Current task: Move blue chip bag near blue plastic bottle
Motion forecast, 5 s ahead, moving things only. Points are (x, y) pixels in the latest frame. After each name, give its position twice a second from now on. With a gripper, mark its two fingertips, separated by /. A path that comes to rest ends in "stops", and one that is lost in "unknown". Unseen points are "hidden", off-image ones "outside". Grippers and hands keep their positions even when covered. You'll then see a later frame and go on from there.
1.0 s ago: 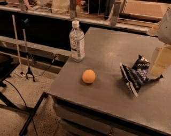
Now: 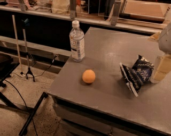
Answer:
blue chip bag: (139, 75) (139, 75) (139, 75) (139, 75) (139, 75) (139, 75) (139, 74) (139, 74) (138, 72) (141, 59) (141, 48)
robot gripper: (148, 39)/(153, 81) (145, 46)/(157, 88) (143, 50)/(161, 93) (140, 51)/(161, 94) (134, 53)/(156, 92) (135, 58)/(150, 87) (137, 65)/(143, 80) (136, 65)/(142, 79) (136, 63)/(141, 77) (139, 51)/(144, 65) (139, 40)/(144, 55)

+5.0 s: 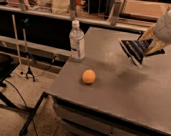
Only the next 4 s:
blue chip bag: (141, 48) (126, 46) (115, 46) (105, 46) (101, 47) (101, 50) (101, 54) stops
robot gripper: (139, 40)/(144, 55) (126, 38)/(131, 52) (115, 39)/(121, 51) (105, 40)/(112, 51) (101, 40)/(108, 51) (99, 38)/(107, 54) (97, 31)/(111, 59) (98, 24)/(119, 61) (105, 21)/(126, 59)

